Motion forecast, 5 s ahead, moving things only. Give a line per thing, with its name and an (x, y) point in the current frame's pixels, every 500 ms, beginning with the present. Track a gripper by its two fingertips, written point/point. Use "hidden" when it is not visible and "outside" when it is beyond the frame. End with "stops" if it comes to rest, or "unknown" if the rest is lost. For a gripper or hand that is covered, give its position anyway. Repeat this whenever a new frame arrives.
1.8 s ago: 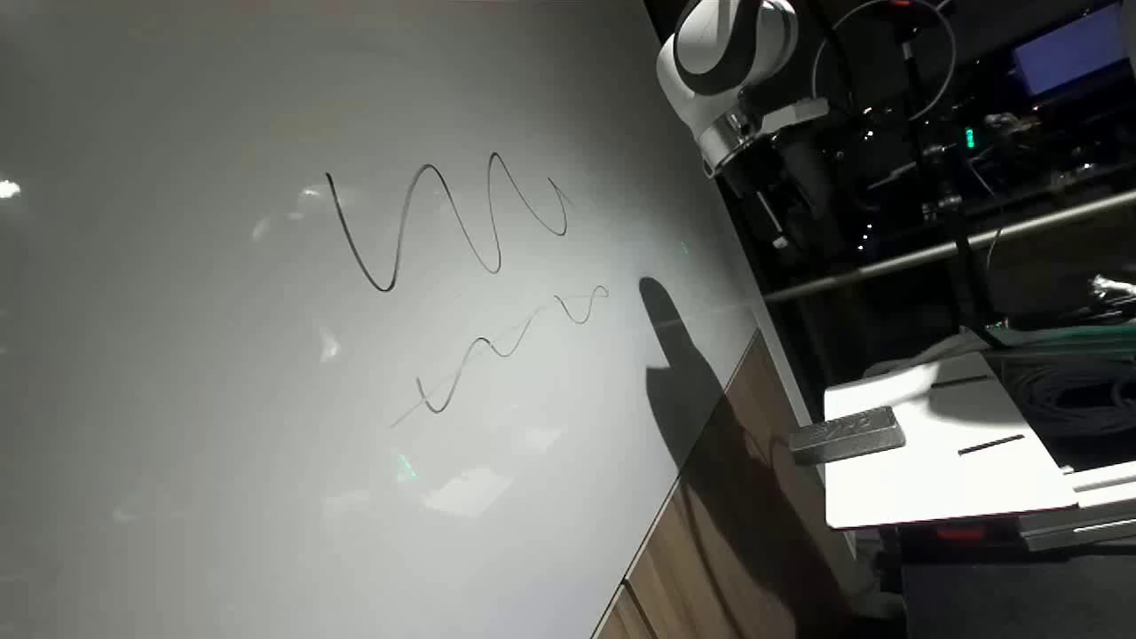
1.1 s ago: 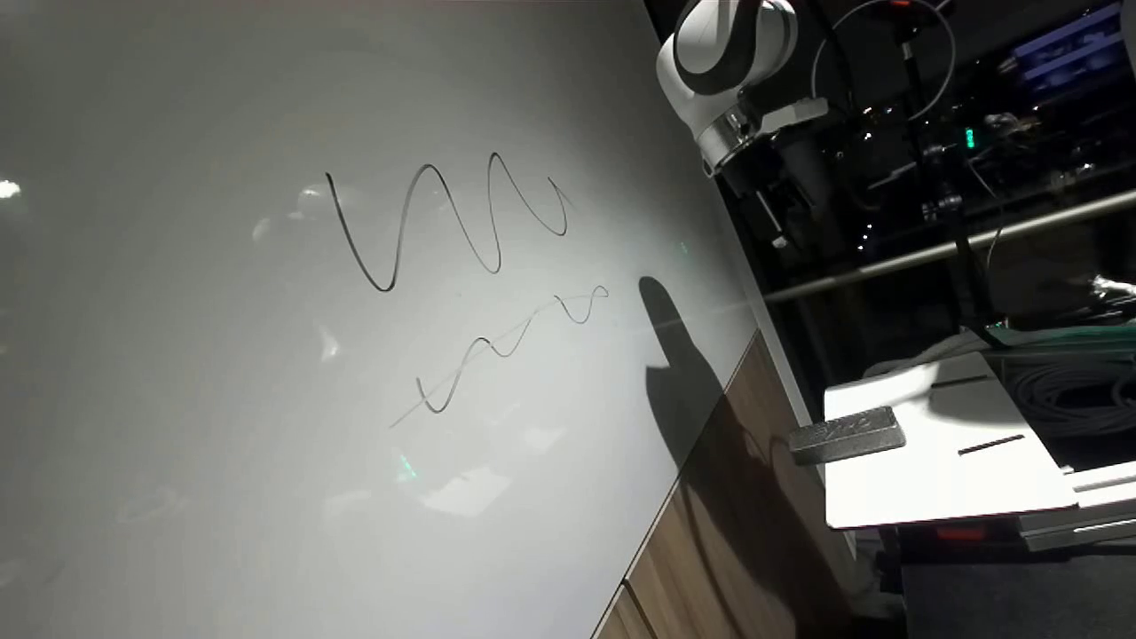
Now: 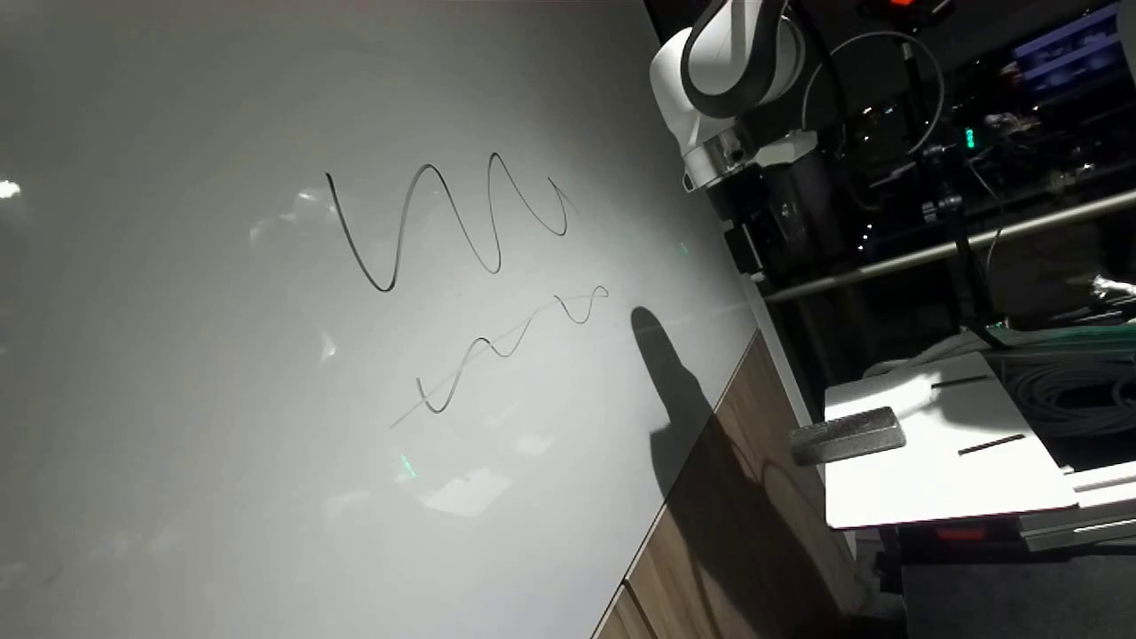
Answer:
gripper: (785, 273)/(772, 294) (815, 324)/(809, 358) (837, 336)/(836, 377) (837, 336)/(836, 377) (834, 333)/(837, 375) (824, 363)/(826, 406) (847, 387)/(849, 431) (862, 399)/(867, 443) (844, 404)/(850, 450) (861, 394)/(880, 440) (856, 384)/(885, 423)

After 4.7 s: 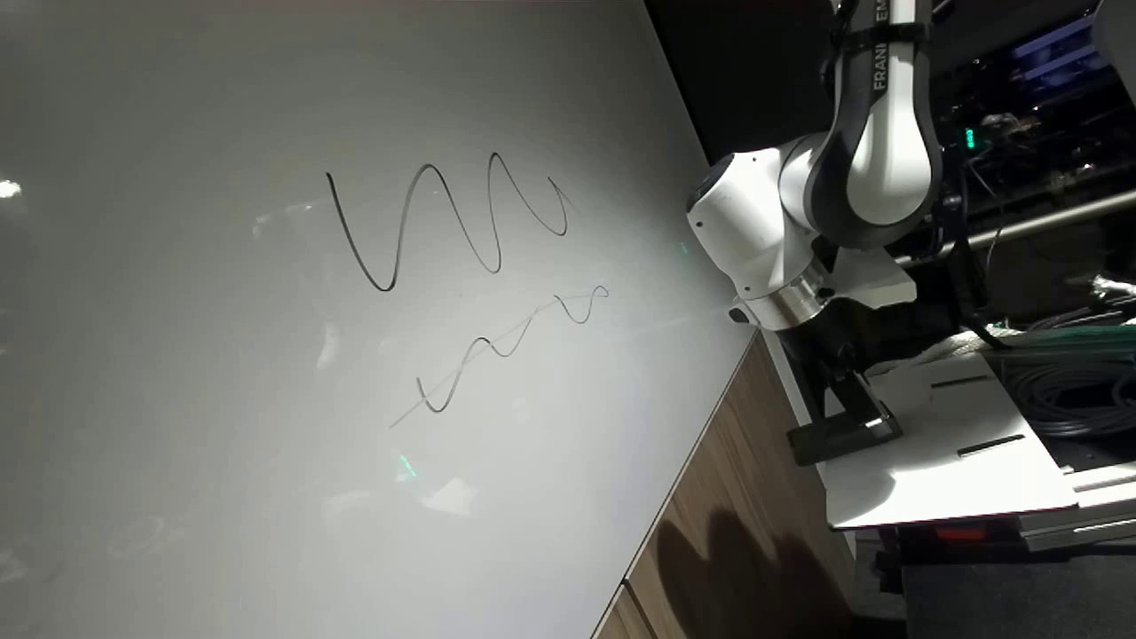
black whiteboard eraser: (843, 433) (843, 433) (843, 433) (843, 433) (843, 433) (843, 433) (843, 433) (819, 426) (791, 417) (763, 409) (699, 347)
gripper: (861, 388)/(883, 432) (854, 383)/(886, 419) (854, 391)/(891, 424) (851, 400)/(888, 435) (844, 401)/(869, 439) (847, 399)/(866, 438) (857, 410)/(868, 435) (857, 412)/(866, 434) (827, 403)/(837, 426) (783, 388)/(793, 412) (720, 334)/(726, 358)

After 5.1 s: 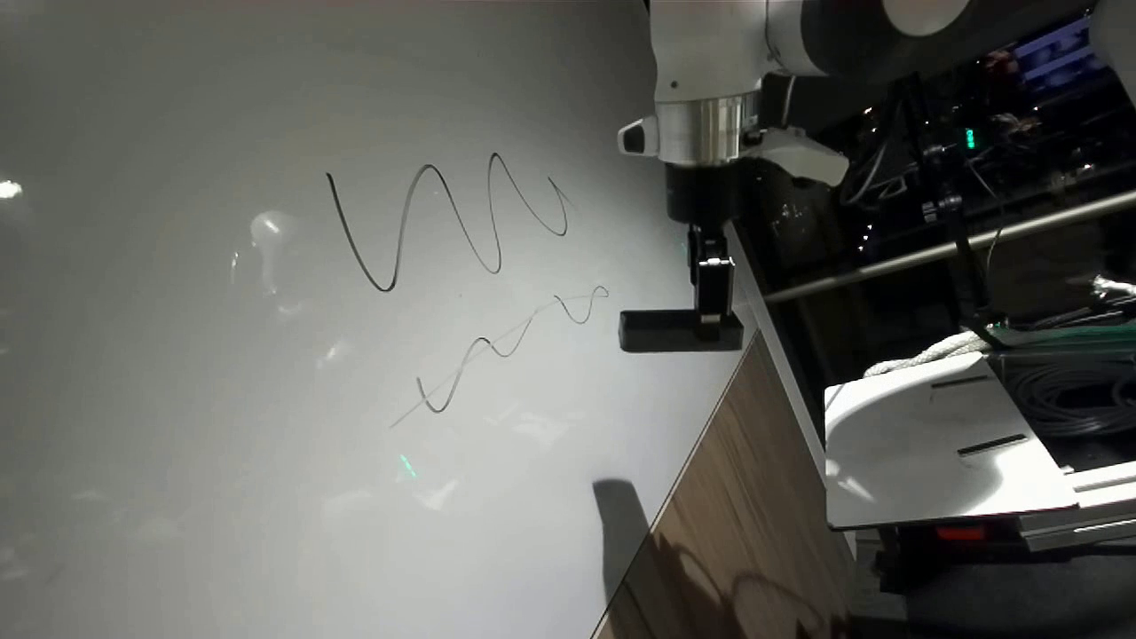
black whiteboard eraser: (682, 330) (608, 300) (535, 269) (467, 232) (409, 183) (367, 178) (341, 179) (348, 171) (354, 180) (332, 203) (334, 227)
gripper: (703, 315)/(709, 338) (642, 268)/(643, 290) (571, 249)/(568, 273) (493, 220)/(485, 245) (439, 171)/(423, 190) (417, 189)/(392, 205) (385, 176)/(355, 193) (396, 183)/(367, 201) (403, 193)/(375, 210) (374, 220)/(343, 239) (374, 242)/(344, 262)

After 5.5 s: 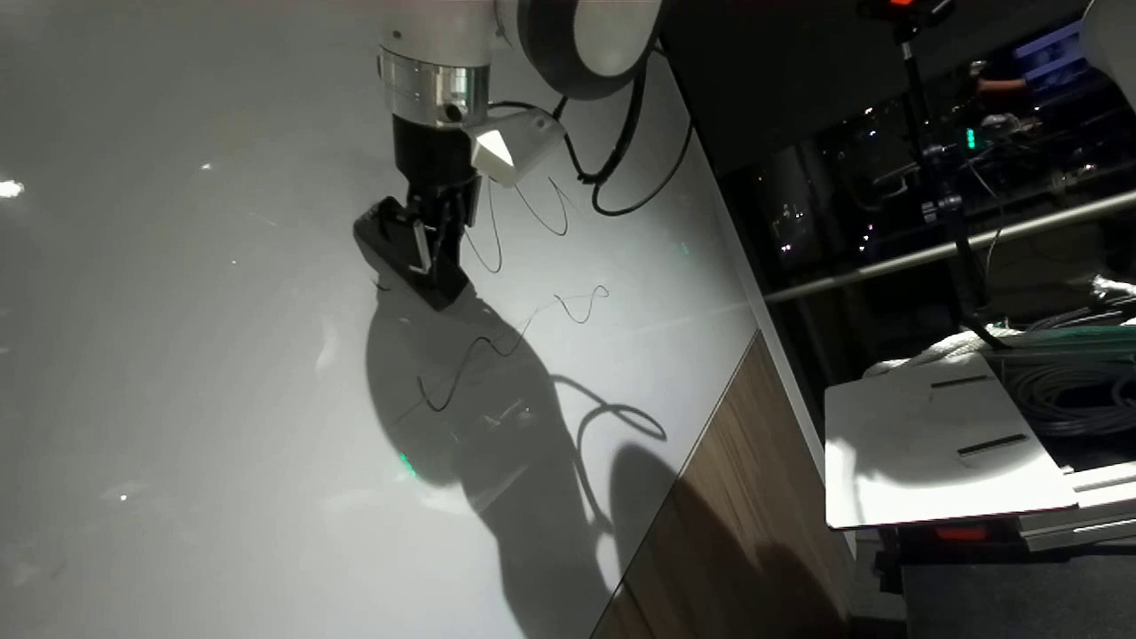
black whiteboard eraser: (412, 252) (469, 230) (527, 208) (580, 188) (572, 183) (564, 180) (551, 183) (538, 186) (512, 194) (456, 209) (408, 215)
gripper: (448, 263)/(426, 285) (522, 231)/(507, 251) (566, 202)/(553, 219) (602, 197)/(589, 213) (611, 205)/(599, 221) (582, 186)/(569, 202) (575, 178)/(563, 194) (565, 181)/(553, 198) (538, 204)/(528, 222) (486, 216)/(475, 236) (436, 226)/(423, 249)

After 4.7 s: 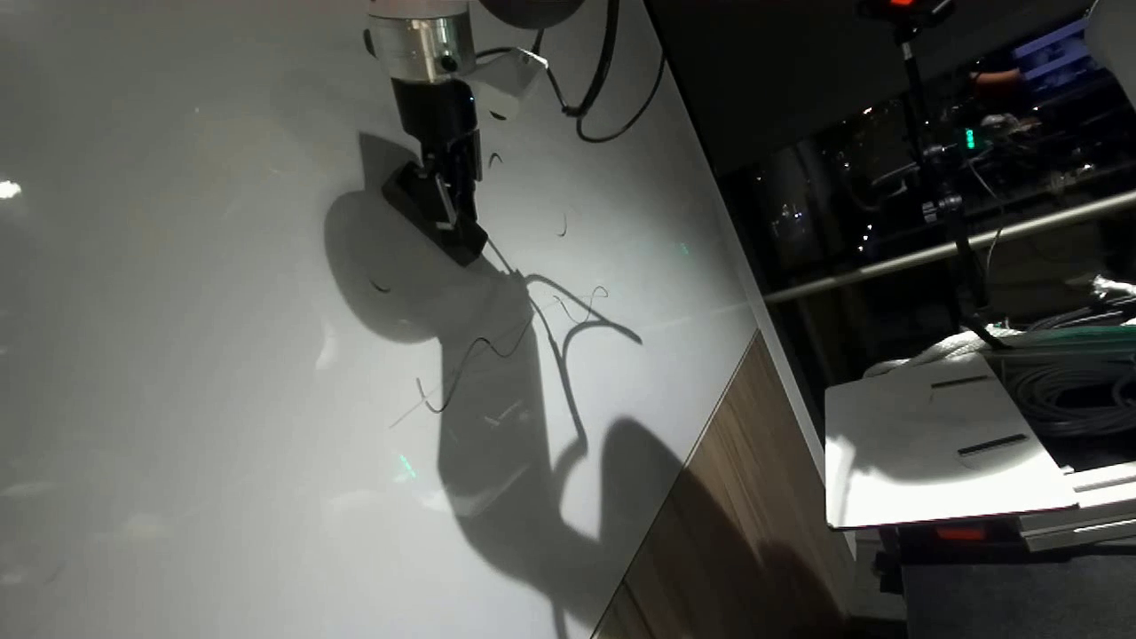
black whiteboard eraser: (435, 213) (395, 216) (449, 185) (511, 151) (553, 155) (579, 193) (580, 213) (560, 227) (519, 250) (462, 287) (400, 331)
gripper: (467, 221)/(455, 242) (428, 224)/(415, 248) (449, 207)/(437, 228) (528, 159)/(517, 177) (580, 147)/(570, 163) (601, 206)/(593, 222) (602, 216)/(593, 232) (581, 238)/(573, 255) (546, 259)/(537, 277) (493, 284)/(482, 305) (435, 328)/(423, 356)

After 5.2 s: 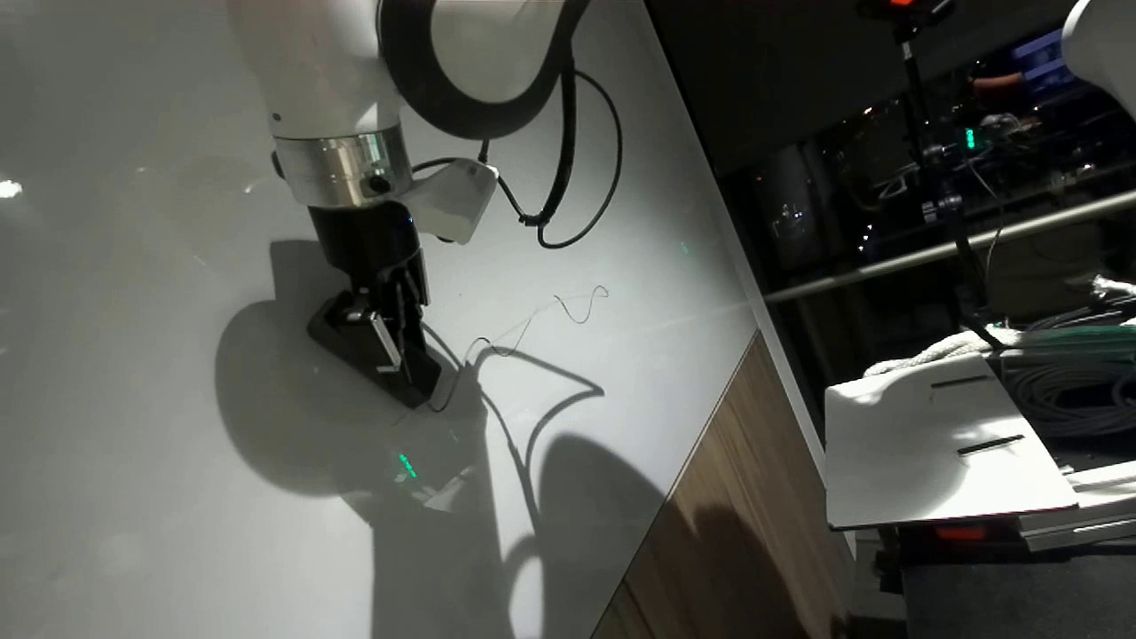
black whiteboard eraser: (375, 348) (372, 399) (400, 401) (471, 346) (544, 287) (601, 245) (617, 258) (614, 267) (574, 290) (533, 307) (492, 324)
gripper: (416, 350)/(403, 380) (414, 405)/(401, 441) (429, 411)/(414, 445) (497, 354)/(486, 380) (567, 290)/(557, 311) (623, 245)/(614, 261) (634, 264)/(625, 280) (632, 274)/(623, 290) (595, 294)/(587, 313) (559, 316)/(550, 336) (529, 326)/(521, 349)

